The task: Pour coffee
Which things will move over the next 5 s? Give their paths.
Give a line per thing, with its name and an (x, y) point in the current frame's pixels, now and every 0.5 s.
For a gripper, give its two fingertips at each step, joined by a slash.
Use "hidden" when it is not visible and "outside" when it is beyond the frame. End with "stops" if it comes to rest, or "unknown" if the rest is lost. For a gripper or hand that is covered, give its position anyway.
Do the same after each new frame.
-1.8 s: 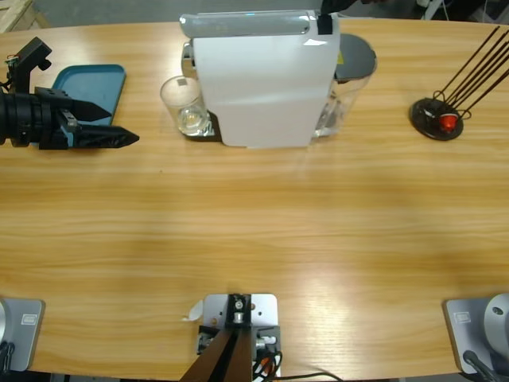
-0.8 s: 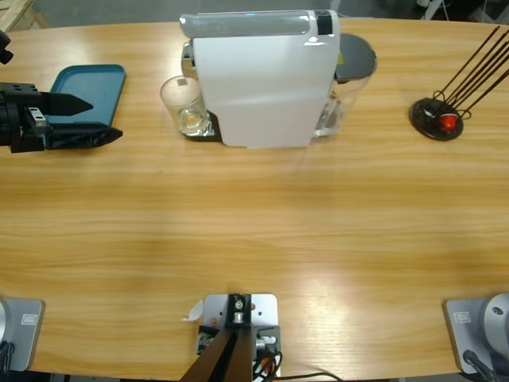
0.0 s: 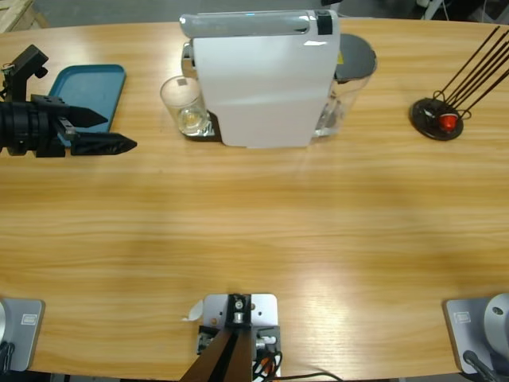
left gripper: (137, 144)/(108, 120) (139, 146)/(111, 122) (141, 146)/(112, 123) (141, 146)/(113, 123) (142, 146)/(114, 123) (142, 146)/(113, 123) (133, 145)/(105, 119) (124, 143)/(96, 114) (116, 142)/(88, 110) (119, 144)/(92, 109) (122, 145)/(94, 106)
right gripper: (321, 5)/(324, 2) (323, 3)/(325, 1) (322, 4)/(324, 2) (321, 7)/(323, 5) (321, 14)/(324, 11) (322, 16)/(326, 13) (337, 58)/(355, 45) (352, 100)/(384, 76) (365, 139)/(411, 105) (358, 170)/(402, 136) (344, 152)/(388, 119)

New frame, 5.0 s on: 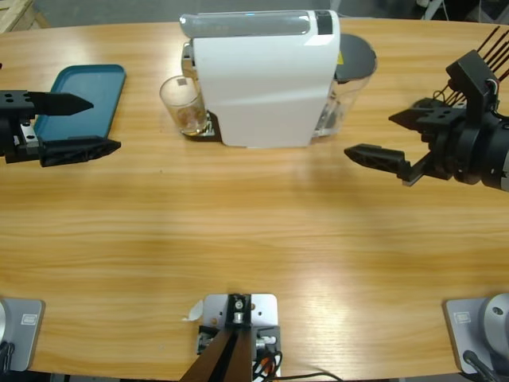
left gripper: (122, 144)/(94, 105) (126, 165)/(99, 125) (128, 155)/(99, 118) (130, 161)/(101, 123) (134, 168)/(105, 129) (131, 166)/(102, 128) (131, 163)/(100, 126) stops
right gripper: (344, 151)/(388, 119) (344, 157)/(387, 125) (343, 158)/(387, 127) (343, 159)/(387, 127) (338, 166)/(380, 135) (347, 166)/(389, 134) stops

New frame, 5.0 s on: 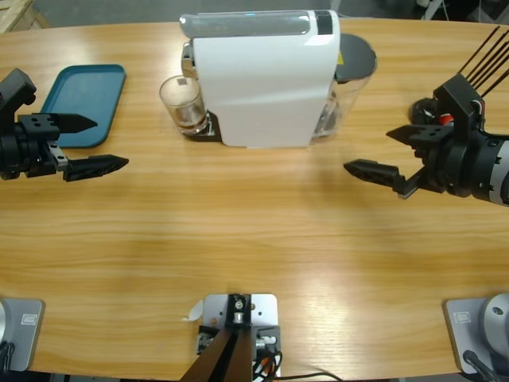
left gripper: (129, 161)/(98, 124) (130, 162)/(99, 125) (130, 162)/(99, 125) (130, 162)/(100, 125) (131, 163)/(101, 126) (137, 157)/(108, 120) (151, 138)/(123, 102) (165, 119)/(138, 84) (177, 113)/(152, 79) (189, 107)/(166, 74) (198, 105)/(176, 74)
right gripper: (343, 166)/(386, 134) (343, 166)/(386, 135) (343, 166)/(386, 135) (363, 177)/(406, 145) (391, 179)/(435, 142) (416, 168)/(462, 126) (415, 164)/(461, 122) (414, 160)/(460, 118) (411, 158)/(458, 117) (407, 157)/(455, 117) (406, 156)/(454, 117)

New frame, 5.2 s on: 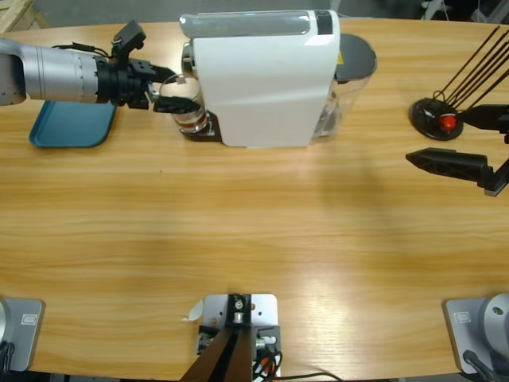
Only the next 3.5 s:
clear glass cup: (184, 103) (186, 105) (176, 108) (123, 100) (69, 82) (68, 85) (70, 83) (72, 84)
left gripper: (200, 107)/(178, 76) (201, 107)/(182, 80) (192, 110)/(173, 83) (138, 99)/(114, 78) (85, 75)/(57, 64) (82, 74)/(60, 68) (84, 72)/(64, 66) (75, 60)/(41, 57)
right gripper: (406, 156)/(454, 117) (405, 156)/(454, 117) (405, 157)/(454, 118) (405, 157)/(454, 118) (400, 155)/(448, 115) (391, 158)/(437, 119) stops

